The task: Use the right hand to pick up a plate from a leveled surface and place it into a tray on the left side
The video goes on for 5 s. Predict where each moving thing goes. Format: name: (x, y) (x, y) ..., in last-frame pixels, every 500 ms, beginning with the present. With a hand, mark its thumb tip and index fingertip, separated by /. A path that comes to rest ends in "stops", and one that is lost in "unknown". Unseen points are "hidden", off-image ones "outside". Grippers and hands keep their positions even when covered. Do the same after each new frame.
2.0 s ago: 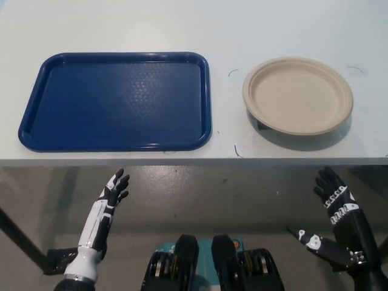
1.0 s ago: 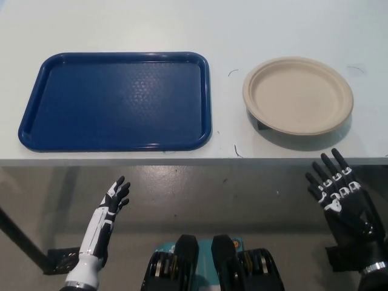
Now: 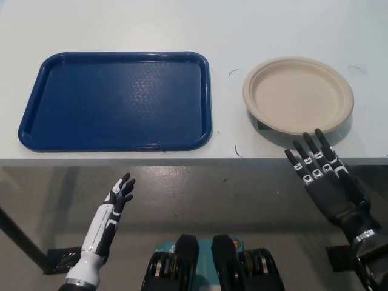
left robot hand: (121, 197)/(129, 174) (124, 197)/(131, 171) (127, 197)/(133, 171) (129, 198)/(134, 171) (130, 195)/(135, 170) (130, 194)/(136, 169) (132, 193)/(137, 166) (133, 192)/(139, 165) (134, 192)/(139, 166) (135, 186)/(141, 159) (137, 186)/(143, 159)
right robot hand: (324, 147)/(318, 130) (330, 152)/(320, 136) (349, 164)/(331, 131) (335, 172)/(318, 148) (324, 174)/(308, 154) (322, 163)/(308, 146) (318, 154)/(306, 141) (313, 139)/(307, 135) (299, 133)/(293, 135) (290, 132)/(291, 135) (293, 132)/(300, 131)

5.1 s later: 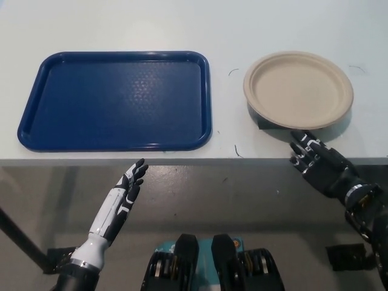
beige paper plate: (298, 90) (298, 90) (298, 91) (302, 85) (310, 72) (306, 54) (281, 38) (202, 45) (135, 52) (132, 70) (131, 73)
left robot hand: (137, 186)/(143, 159) (138, 185)/(144, 158) (139, 184)/(145, 157) (140, 186)/(145, 159) (141, 185)/(146, 158) (142, 184)/(146, 158) (142, 185)/(147, 158) (145, 185)/(149, 159) (152, 185)/(157, 158) (159, 184)/(165, 158) (167, 188)/(172, 162)
right robot hand: (293, 132)/(301, 130) (297, 124)/(296, 127) (299, 116)/(296, 123) (298, 106)/(299, 114) (308, 101)/(312, 109) (309, 93)/(316, 99) (293, 81)/(303, 84) (231, 80)/(243, 78) (166, 74)/(178, 71) (145, 79)/(159, 71) (134, 55)/(158, 28)

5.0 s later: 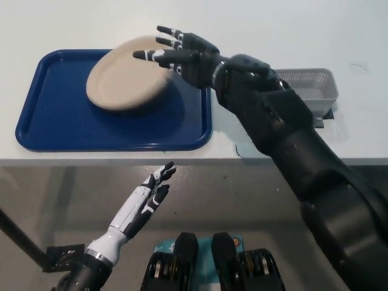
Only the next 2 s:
beige paper plate: (131, 73) (135, 82) stops
left robot hand: (167, 188)/(172, 162) (167, 191)/(171, 167) (166, 190)/(171, 169) (166, 191)/(171, 170) (156, 173)/(161, 152)
right robot hand: (134, 55)/(158, 28) (216, 112)/(234, 81) (277, 155)/(294, 118) (299, 224)/(315, 164) (296, 215)/(324, 160)

